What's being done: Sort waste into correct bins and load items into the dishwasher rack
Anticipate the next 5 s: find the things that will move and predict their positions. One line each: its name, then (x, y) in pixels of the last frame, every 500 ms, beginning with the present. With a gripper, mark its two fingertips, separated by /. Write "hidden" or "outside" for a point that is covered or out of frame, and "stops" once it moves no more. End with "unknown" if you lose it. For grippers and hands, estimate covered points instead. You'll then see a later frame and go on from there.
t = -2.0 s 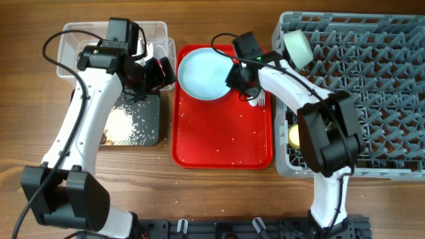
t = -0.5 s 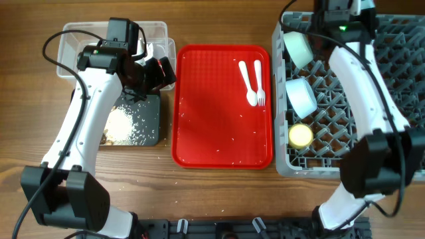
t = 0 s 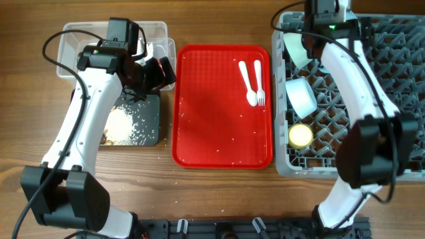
white plastic spoon: (248, 84) (248, 84) (248, 84) (248, 84) (247, 90) (235, 93) (230, 94) (232, 94) (246, 76) (330, 93) (338, 107)
robot's right gripper: (338, 37)/(374, 30) (236, 51)/(268, 42) (229, 91)/(255, 89) (238, 89)/(259, 89) (246, 94)/(249, 94) (242, 103)/(248, 103) (225, 104)/(240, 104) (228, 107)/(232, 107) (240, 99)/(241, 99) (350, 97)/(350, 98) (312, 68)/(334, 81)

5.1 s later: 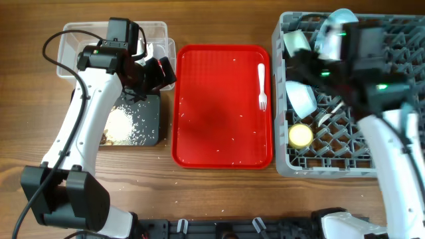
white plastic fork: (262, 87) (258, 87) (253, 86) (246, 83) (238, 77) (233, 75) (232, 76) (233, 76) (242, 75) hidden (341, 123)
robot's right gripper: (284, 62)/(310, 69) (240, 94)/(263, 93) (245, 100)/(265, 98) (247, 102)/(249, 102) (232, 87)/(253, 85) (231, 80)/(246, 78) (230, 81)/(237, 81) (231, 88)/(236, 88) (238, 94)/(239, 94) (351, 90)/(351, 91) (335, 87)/(350, 100)

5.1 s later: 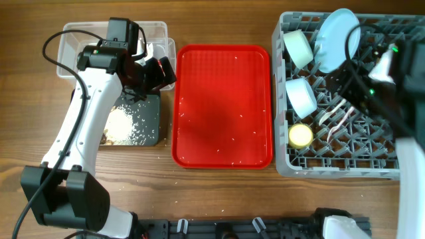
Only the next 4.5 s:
robot's left gripper: (146, 94)/(175, 79) (146, 94)/(175, 79) (146, 94)/(175, 79) (146, 94)/(175, 79) (143, 94)/(173, 80) (101, 62)/(142, 65) (108, 116)/(145, 120) (115, 125)/(150, 128) stops
robot's right gripper: (328, 75)/(357, 94) (347, 99)/(392, 104) (300, 123)/(334, 118) (296, 125)/(329, 119) stops

